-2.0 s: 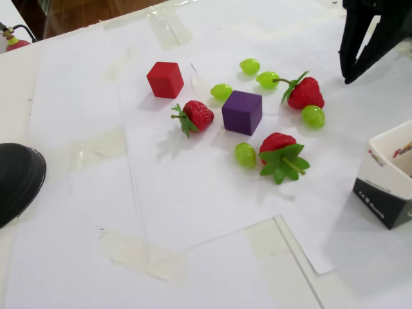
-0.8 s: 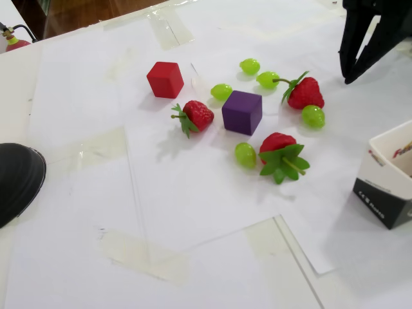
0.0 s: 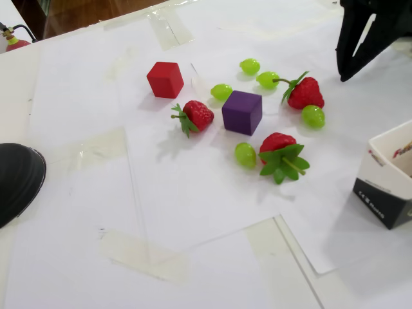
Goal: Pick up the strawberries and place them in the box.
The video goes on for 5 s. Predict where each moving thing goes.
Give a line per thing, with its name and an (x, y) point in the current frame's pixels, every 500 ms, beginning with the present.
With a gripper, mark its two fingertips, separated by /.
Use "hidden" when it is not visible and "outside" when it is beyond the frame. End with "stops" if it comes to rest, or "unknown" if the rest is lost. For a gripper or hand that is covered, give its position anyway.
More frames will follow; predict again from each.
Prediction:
green grape: (313, 117) (313, 117) (313, 117) (313, 117) (313, 117) (313, 117) (351, 120) (377, 133) (371, 130) (365, 127) (360, 124)
black robot gripper: (340, 74)/(342, 80) (346, 8)/(349, 15) (326, 3)/(328, 10) (317, 26)/(319, 42) (307, 49)/(309, 75) (299, 77)/(299, 109) (299, 83)/(297, 116) (297, 80)/(295, 113) (302, 82)/(301, 115) (306, 83)/(307, 117) (310, 84)/(313, 118)

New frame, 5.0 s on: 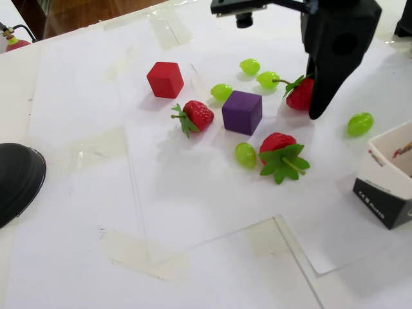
red strawberry: (303, 94) (290, 103) (294, 100) (302, 95) (310, 89) hidden hidden hidden (407, 122) (402, 155) (400, 152)
black robot gripper: (310, 84)/(313, 118) (300, 90)/(303, 121) (299, 87)/(303, 118) (301, 81)/(306, 114) (303, 76)/(309, 110) outside outside outside (396, 123)/(411, 149) (359, 122)/(411, 149) (308, 113)/(374, 139)

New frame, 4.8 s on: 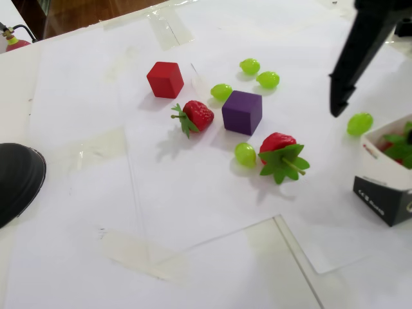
red strawberry: (281, 156) (281, 156) (281, 152) (281, 154) (279, 156) (278, 156) (277, 156) (279, 156) (280, 156) (285, 141) (344, 85)
black robot gripper: (335, 116)/(409, 142) (267, 109)/(321, 135) (264, 135)/(305, 162) (268, 137)/(307, 165) (270, 136)/(309, 166) (262, 141)/(303, 170) (260, 145)/(300, 173) (263, 147)/(300, 174) (266, 147)/(299, 174) (270, 133)/(304, 158) (318, 86)/(371, 110)

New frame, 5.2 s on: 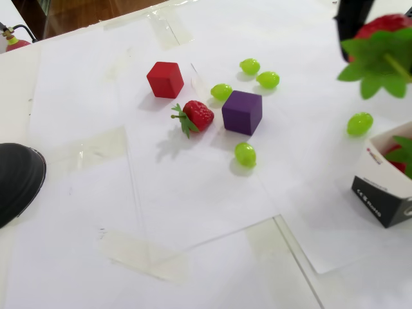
red strawberry: (381, 54) (410, 104) (409, 118) (407, 132) (406, 140) stops
white and black cardboard box: (389, 173) (389, 173) (389, 176) (389, 180) stops
black robot gripper: (348, 61)/(411, 84) (405, 95)/(411, 126) (392, 84)/(411, 114) (379, 73)/(411, 103) (328, 53)/(383, 84) (212, 60)/(251, 93) (161, 88)/(186, 122) (172, 95)/(195, 125) (183, 102)/(205, 128) (190, 108)/(209, 132) (189, 111)/(206, 135)

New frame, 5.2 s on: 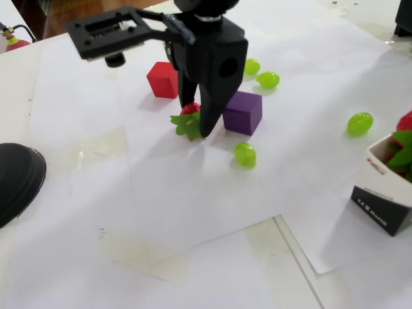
red strawberry: (406, 140) (406, 140) (406, 140) (406, 140) (406, 140) (397, 149) stops
small red strawberry: (191, 120) (193, 122) (191, 91) hidden hidden hidden (411, 105) stops
black robot gripper: (187, 112)/(204, 136) (191, 115)/(205, 137) (186, 82)/(206, 106) outside outside (404, 108)/(411, 135) (402, 107)/(411, 136) (398, 77)/(411, 105) (393, 50)/(411, 76) outside (326, 33)/(335, 41)

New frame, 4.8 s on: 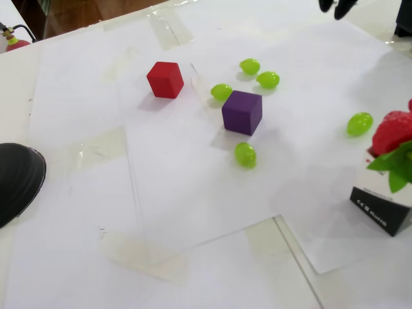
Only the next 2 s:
black robot gripper: (324, 11)/(337, 19) (328, 67)/(332, 75) (330, 78)/(333, 85) (333, 78)/(335, 85) (334, 78)/(337, 84)

